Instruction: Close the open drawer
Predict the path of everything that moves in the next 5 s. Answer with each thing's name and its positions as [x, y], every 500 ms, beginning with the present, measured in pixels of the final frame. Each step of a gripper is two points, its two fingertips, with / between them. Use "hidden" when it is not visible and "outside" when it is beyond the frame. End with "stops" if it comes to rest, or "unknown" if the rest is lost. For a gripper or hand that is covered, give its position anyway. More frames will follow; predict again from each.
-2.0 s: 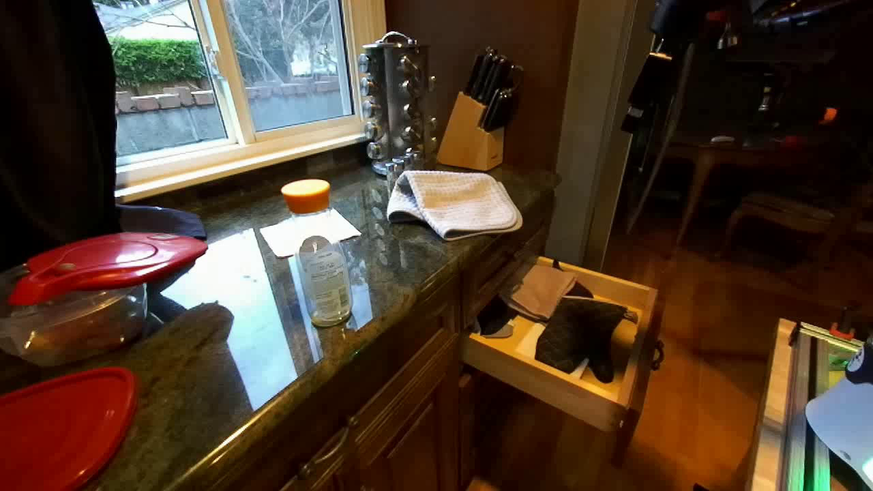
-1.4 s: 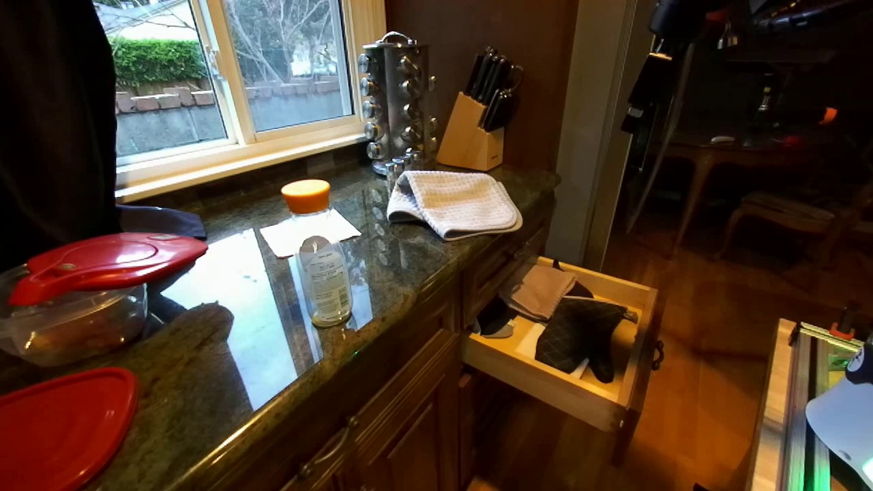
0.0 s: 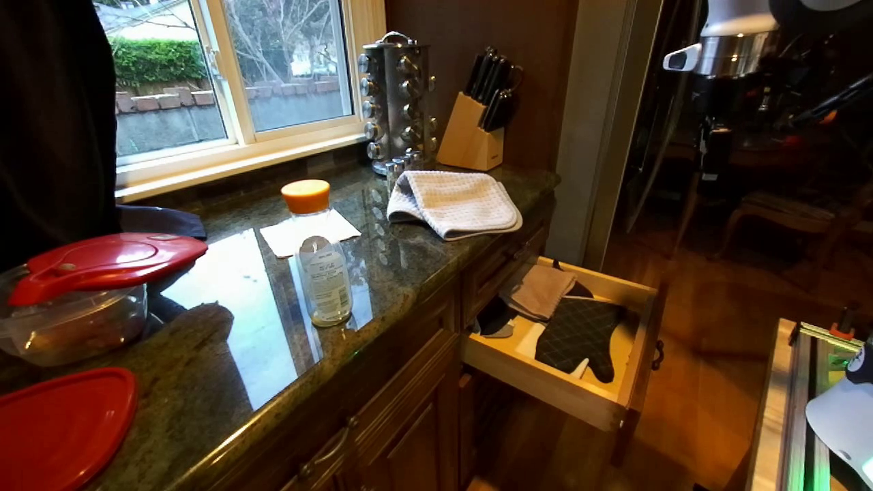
wooden drawer: [566, 345] [566, 345] [566, 345] [566, 345] [566, 345] [566, 345] [566, 345] [563, 344] [551, 339] [535, 334] [526, 330]
gripper: [698, 172]/[703, 193] [685, 201]/[683, 220] [672, 240]/[667, 260] [667, 245]/[662, 266] [686, 269]/[685, 292] [712, 302]/[712, 325] [698, 315]/[699, 338] [669, 318]/[668, 340] [641, 311]/[638, 332] [618, 309]/[616, 331] [614, 311]/[612, 332]

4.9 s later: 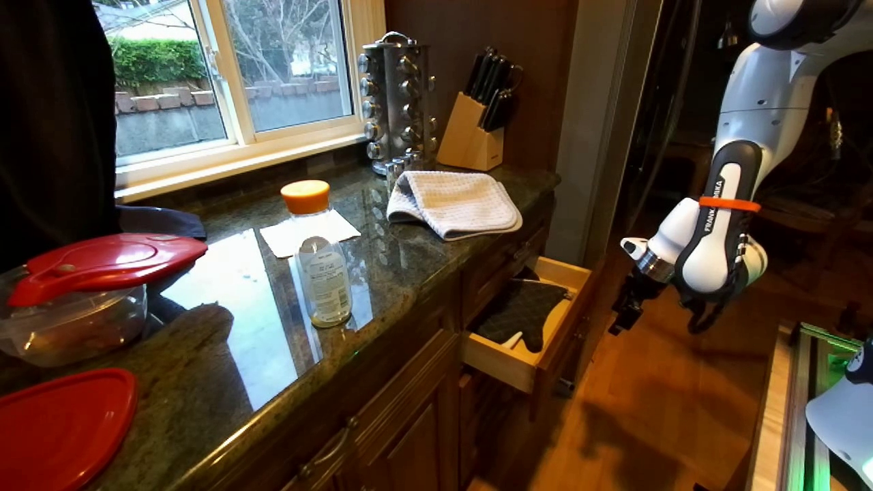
wooden drawer: [527, 330] [521, 328] [516, 325] [511, 322] [505, 319] [501, 317] stops
gripper: [614, 311]/[612, 332] [600, 312]/[598, 333] [574, 309]/[568, 329] [553, 304]/[545, 323] [539, 299]/[530, 318] [533, 294]/[525, 312] [524, 282]/[515, 298] [530, 280]/[521, 298] [551, 264]/[543, 284] [577, 261]/[575, 282] [585, 233]/[581, 254]

